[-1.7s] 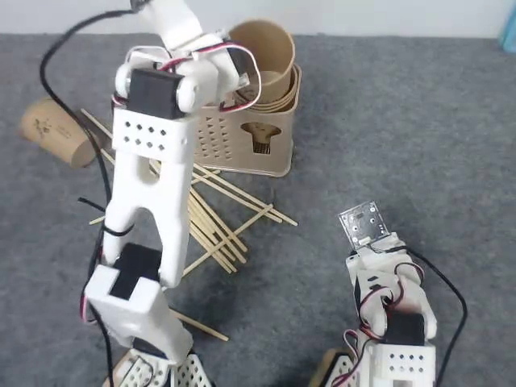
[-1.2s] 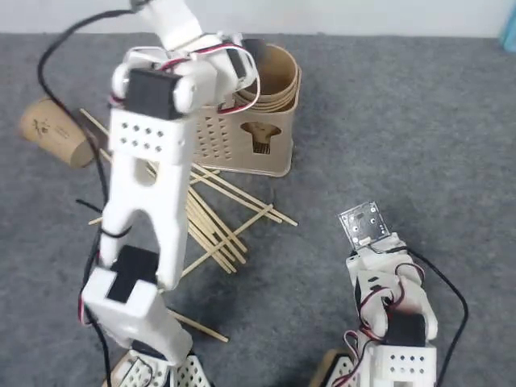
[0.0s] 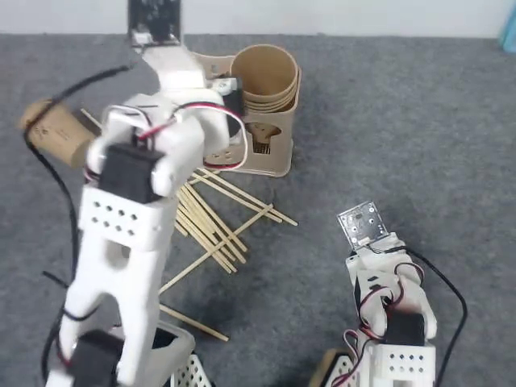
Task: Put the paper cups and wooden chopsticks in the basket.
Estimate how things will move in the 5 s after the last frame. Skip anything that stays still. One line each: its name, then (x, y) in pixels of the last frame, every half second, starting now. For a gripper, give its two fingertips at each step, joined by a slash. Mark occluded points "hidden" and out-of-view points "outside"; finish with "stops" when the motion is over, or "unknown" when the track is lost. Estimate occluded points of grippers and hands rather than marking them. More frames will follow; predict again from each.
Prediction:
brown paper cup: (57, 133) (57, 134) (54, 137) (51, 139) (51, 139) (51, 139) (51, 139) (63, 149) (92, 163) (101, 167) (131, 199)
left gripper: (207, 84)/(227, 81) (239, 78)/(250, 76) (246, 85)/(253, 84) (194, 69)/(203, 67) (62, 52)/(75, 48) (9, 99)/(23, 91) (18, 131)/(33, 117) (29, 140)/(43, 127) (60, 150)/(72, 138) (71, 152)/(81, 142) (104, 173)/(111, 167)

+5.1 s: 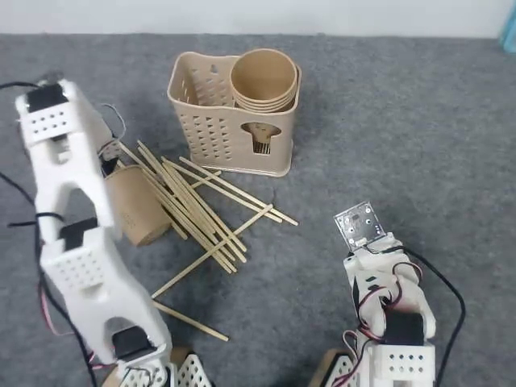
brown paper cup: (135, 204) (142, 218) (148, 232) (152, 238) (152, 231) (153, 225) (173, 163) (197, 88) (220, 44) (239, 46) (258, 48)
left gripper: (109, 176)/(116, 171) (119, 198)/(126, 196) (129, 220)/(136, 221) (134, 231)/(141, 232) (131, 223)/(138, 224) (128, 214)/(135, 215) (143, 160)/(150, 159) (162, 93)/(170, 90) (182, 52)/(190, 48) (205, 49)/(212, 46) (227, 47)/(235, 44)

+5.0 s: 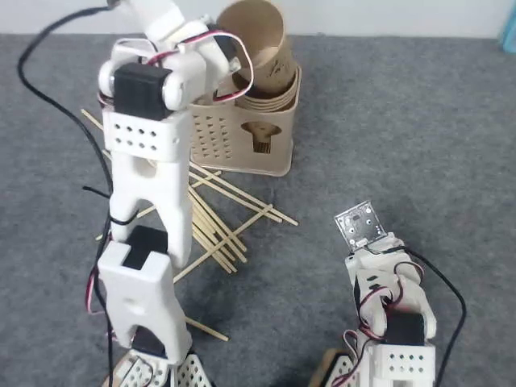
brown paper cup: (258, 48) (256, 59) (264, 78) stops
left gripper: (227, 47)/(235, 44) (227, 59)/(235, 56) (227, 60)/(256, 44) (229, 60)/(255, 48) (235, 83)/(259, 81) (233, 82)/(254, 80) (232, 82)/(249, 79) (238, 88)/(251, 85) (249, 99)/(257, 97) (255, 65)/(262, 65) (256, 73)/(262, 71)

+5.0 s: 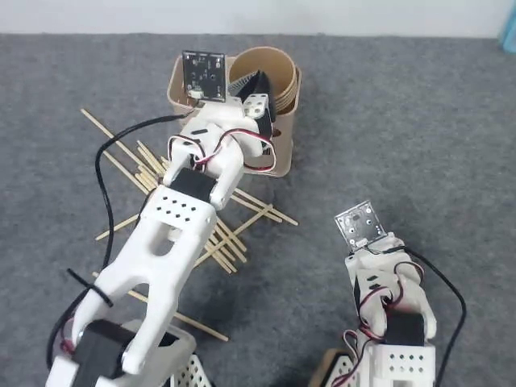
left gripper: (256, 73)/(262, 71) (181, 31)/(189, 28) (138, 117)/(145, 114) (119, 183)/(126, 180) (131, 205)/(137, 203) (128, 204)/(134, 203) (119, 198)/(125, 195) (101, 196)/(110, 192) (69, 225)/(80, 218) (42, 269)/(53, 259) (27, 282)/(37, 270)
right gripper: (360, 263)/(366, 260) (360, 263)/(366, 260) (360, 275)/(366, 272) (360, 285)/(366, 282) (360, 290)/(366, 287) (359, 290)/(366, 287) (359, 290)/(365, 287) (359, 290)/(365, 287) (353, 280)/(359, 277) (323, 259)/(332, 247) (254, 255)/(267, 225)

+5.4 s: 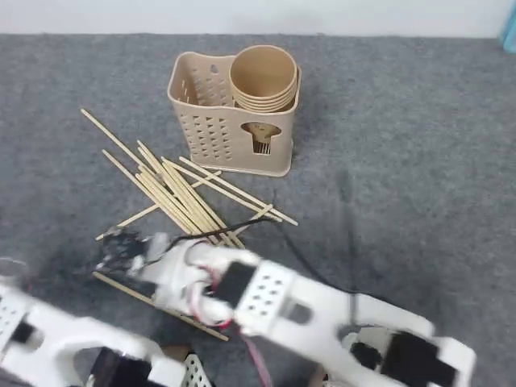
wooden chopstick: (160, 306) (160, 306) (160, 306) hidden hidden hidden (162, 192) (164, 76) hidden (206, 76) (207, 85)
left gripper: (0, 292)/(8, 281) outside outside outside outside outside outside (55, 235)/(69, 224) (73, 238)/(87, 227) stops
right gripper: (142, 286)/(148, 260) (121, 292)/(129, 268) (117, 294)/(123, 275) (119, 290)/(123, 279) (121, 287)/(123, 281) (110, 253)/(114, 248) (99, 140)/(104, 135) (119, 14)/(125, 10) (160, 2)/(167, 2) (177, 6)/(194, 5) (190, 38)/(205, 31)

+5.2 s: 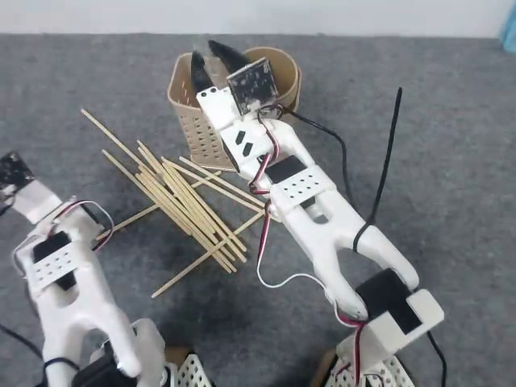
wooden chopstick: (124, 148) (124, 148) (124, 148) (124, 148) (124, 148) (123, 150) (119, 154) (105, 156) (78, 139) (67, 140) (72, 142)
wooden chopstick: (147, 192) (147, 192) (147, 192) (147, 192) (147, 192) (147, 192) (143, 195) (130, 206) stops
left gripper: (77, 239)/(90, 228) (76, 238)/(89, 227) (44, 194)/(60, 184) (40, 143)/(58, 132) (76, 133)/(95, 121) (93, 141)/(107, 132) (101, 145)/(109, 140) (92, 139)/(97, 136) (63, 120)/(69, 117) (53, 118)/(59, 115) (55, 113)/(60, 110)
right gripper: (196, 51)/(210, 41) (215, 35)/(241, 26) (280, 165)/(303, 156) (298, 210)/(303, 208) (295, 219)/(301, 217) stops

